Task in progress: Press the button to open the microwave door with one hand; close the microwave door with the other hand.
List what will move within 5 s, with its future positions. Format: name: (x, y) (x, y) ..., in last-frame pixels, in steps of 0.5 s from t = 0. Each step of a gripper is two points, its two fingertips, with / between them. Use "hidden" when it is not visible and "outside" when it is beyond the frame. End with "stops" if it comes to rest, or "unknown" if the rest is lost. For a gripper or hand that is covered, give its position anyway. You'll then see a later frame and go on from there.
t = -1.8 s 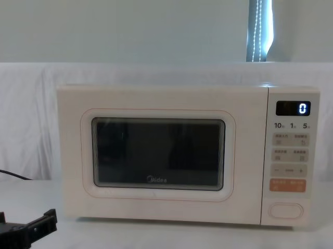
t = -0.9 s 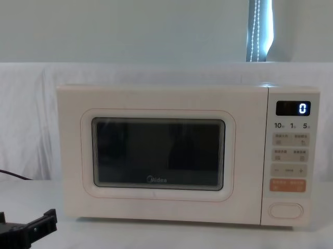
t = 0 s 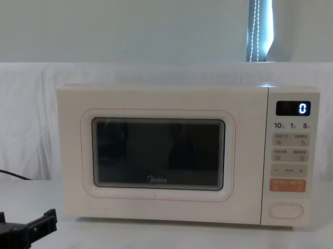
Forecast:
right gripper: outside outside outside outside outside outside (316, 206)/(322, 206) (302, 211)/(307, 211) (290, 213)/(296, 213) (286, 211)/(291, 211) (287, 212)/(292, 212)

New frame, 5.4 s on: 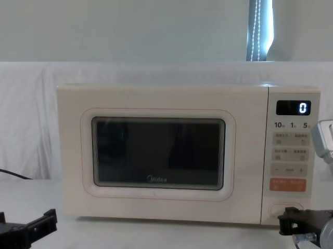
white microwave door: (162, 154) (162, 154) (162, 154) (162, 154) (162, 154) (159, 158) (135, 176) (97, 181) (87, 181) stops

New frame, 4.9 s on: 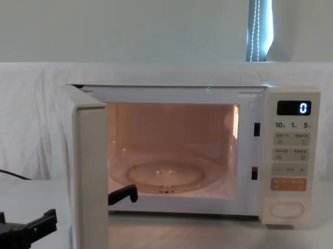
left gripper: (53, 219)/(2, 219) (53, 219)/(2, 219) (53, 219)/(2, 219) (53, 219)/(2, 219) (53, 219)/(2, 219) (53, 219)/(2, 219) (53, 219)/(2, 219) (53, 219)/(2, 219) (50, 219)/(5, 219) (39, 218)/(14, 219) (26, 218)/(18, 218)

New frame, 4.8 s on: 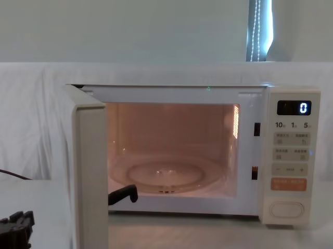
white microwave door: (85, 181) (85, 181) (85, 181) (85, 181) (85, 181) (114, 179) (137, 176) (154, 171) (162, 166) (164, 162) (164, 158)
left gripper: (30, 218)/(20, 219) (20, 217)/(14, 217) outside (1, 135)/(0, 134) (45, 126)/(41, 125) (91, 118)/(87, 117) (120, 114)/(116, 113) (151, 107)/(147, 106) (169, 111)/(166, 110) (167, 111)/(164, 110) (171, 109)/(168, 107)

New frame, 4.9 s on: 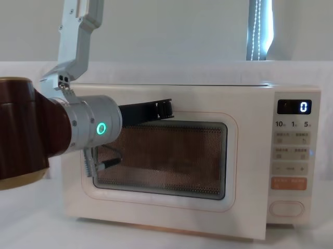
left gripper: (171, 109)/(168, 108) (173, 107)/(170, 106) (174, 105)/(171, 104) (175, 104)/(172, 103) (175, 104)/(172, 103) (176, 104)/(173, 103) (174, 103)/(171, 102) (147, 112)/(132, 111) (120, 121)/(93, 121) (95, 137)/(55, 136) (79, 170)/(30, 169)

